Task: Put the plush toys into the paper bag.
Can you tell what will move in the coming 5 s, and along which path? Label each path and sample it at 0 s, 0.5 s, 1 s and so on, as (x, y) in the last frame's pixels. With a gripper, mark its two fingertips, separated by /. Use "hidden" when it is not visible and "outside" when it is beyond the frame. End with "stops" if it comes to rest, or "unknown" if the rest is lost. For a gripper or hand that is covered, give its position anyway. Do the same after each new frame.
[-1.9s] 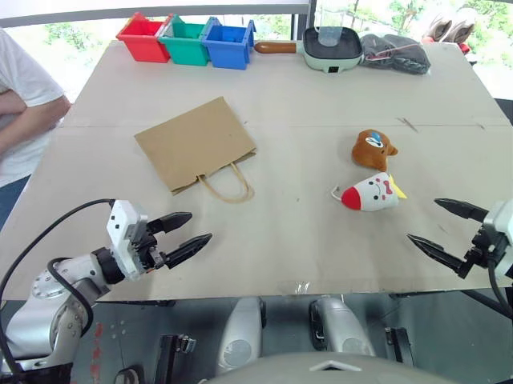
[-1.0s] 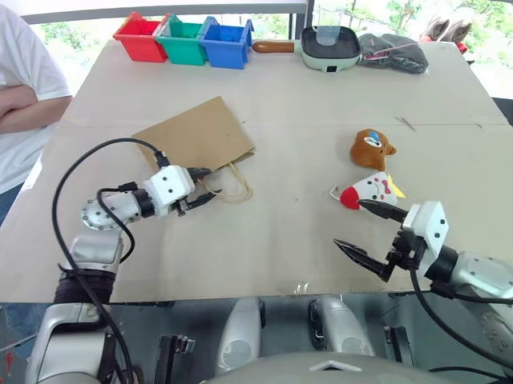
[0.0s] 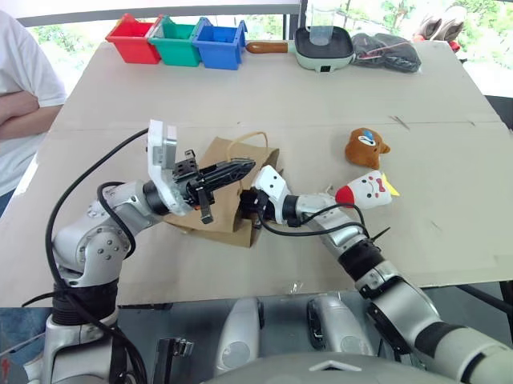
brown paper bag: (223, 192) (216, 180) (219, 178) (230, 169) (238, 166) (241, 168) (224, 191) (220, 188) (227, 183) (252, 173) (250, 181)
white and red plush toy: (365, 190) (359, 192) (362, 192) (364, 191) (369, 185) (326, 132) hidden (230, 177) hidden hidden hidden
brown bear plush toy: (366, 148) (360, 151) (362, 150) (364, 149) (365, 149) (362, 149) (367, 148) (369, 148) (367, 148) (339, 97) (272, 154)
left gripper: (254, 161)/(256, 163) (198, 111)/(200, 114) (217, 109)/(219, 111) (240, 110)/(242, 113) (252, 113)/(253, 115) (251, 114)/(253, 116) (253, 124)/(255, 128) (230, 123)/(232, 125) (236, 115)/(238, 118) (263, 103)/(265, 106) (254, 124)/(256, 128)
right gripper: (220, 196)/(220, 201) (216, 183)/(214, 193) (226, 169)/(222, 183) (304, 180)/(305, 190) (356, 179)/(354, 188) (319, 130)/(318, 142) (242, 171)/(244, 182) (297, 121)/(287, 156) (350, 133)/(347, 150) (341, 88)/(336, 103) (265, 149)/(268, 164)

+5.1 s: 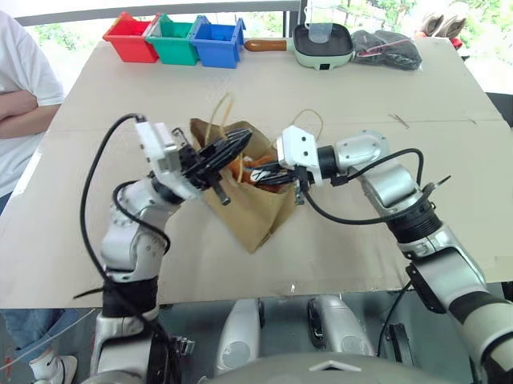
brown paper bag: (248, 184) (240, 198) (221, 211) (213, 214) (207, 214) (226, 170) (271, 162) (278, 147) (267, 122) (292, 138) (291, 140)
white and red plush toy: hidden hidden (229, 213) (217, 214) (208, 215) (242, 192) (284, 179) (292, 166) hidden hidden hidden
brown bear plush toy: (256, 172) (257, 186) (257, 202) (247, 208) (239, 211) (240, 166) (276, 160) (289, 150) hidden (283, 143) (283, 146)
left gripper: (250, 130)/(252, 134) (213, 159)/(216, 162) (190, 175)/(193, 178) (179, 167)/(182, 170) (178, 160)/(182, 163) (151, 102)/(155, 105) (224, 106)/(226, 110) (226, 84)/(228, 87) (192, 69)/(195, 72) (250, 90)/(254, 94) (231, 122)/(241, 135)
right gripper: (247, 168)/(252, 182) (255, 173)/(268, 205) (323, 162)/(313, 188) (304, 205)/(298, 218) (268, 221)/(268, 225) (264, 143)/(264, 150) (321, 122)/(320, 127) (337, 91)/(335, 96) (369, 47)/(366, 52) (295, 131)/(293, 137) (310, 155)/(309, 160)

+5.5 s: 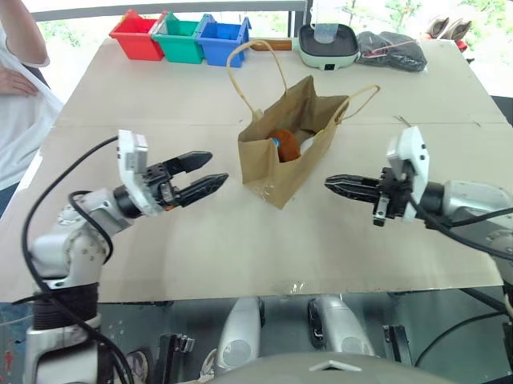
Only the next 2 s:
brown paper bag: (290, 142) (294, 138) (300, 133) (300, 144) (298, 165)
left gripper: (212, 154)/(228, 175) (239, 149)/(257, 165) (256, 143)/(275, 151) (248, 142)/(253, 146) (253, 152)/(260, 173)
right gripper: (325, 179)/(325, 184) (297, 187)/(296, 192) (278, 186)/(277, 191) (373, 178)/(345, 216) (402, 178)/(374, 218)

